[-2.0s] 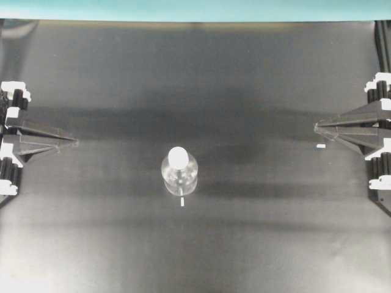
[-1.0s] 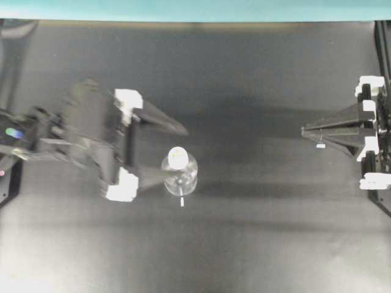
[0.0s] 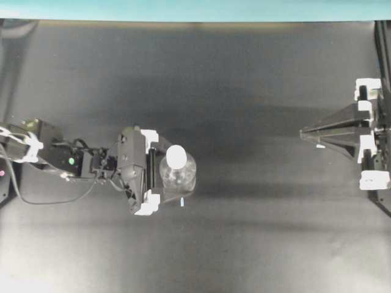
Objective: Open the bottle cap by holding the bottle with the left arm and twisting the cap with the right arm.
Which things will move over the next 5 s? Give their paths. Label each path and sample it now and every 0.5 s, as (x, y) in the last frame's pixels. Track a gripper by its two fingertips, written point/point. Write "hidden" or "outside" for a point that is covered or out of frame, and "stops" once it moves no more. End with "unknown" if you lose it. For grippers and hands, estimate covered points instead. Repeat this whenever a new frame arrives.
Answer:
robot's right gripper: (308, 136)/(308, 130) (292, 145)/(292, 140) (246, 172)/(264, 136) (170, 160)/(204, 131) (160, 167)/(194, 140) (169, 163)/(186, 149) (175, 166)/(182, 145) (184, 167)/(177, 146) (182, 168)/(174, 147) (184, 184)/(166, 141) (168, 164)/(195, 123)

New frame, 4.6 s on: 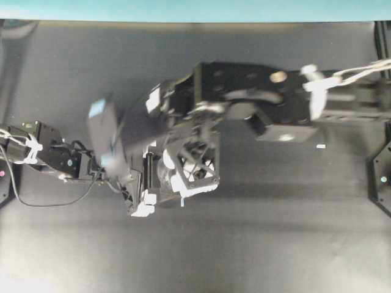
robot's right gripper: (184, 181)/(170, 135) (165, 160)/(197, 123) (157, 176)/(192, 144) (162, 172)/(192, 146) (172, 166)/(188, 150) (180, 169)/(181, 147) (182, 169)/(174, 148) (183, 169)/(176, 148) (189, 179)/(174, 138) (205, 174)/(196, 129) (214, 169)/(212, 120)

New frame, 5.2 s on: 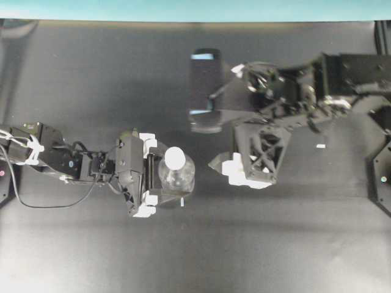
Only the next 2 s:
robot's right gripper: (217, 168)/(218, 120) (221, 167)/(223, 120) (225, 165)/(228, 118) (228, 169)/(231, 122) (229, 170)/(232, 124)

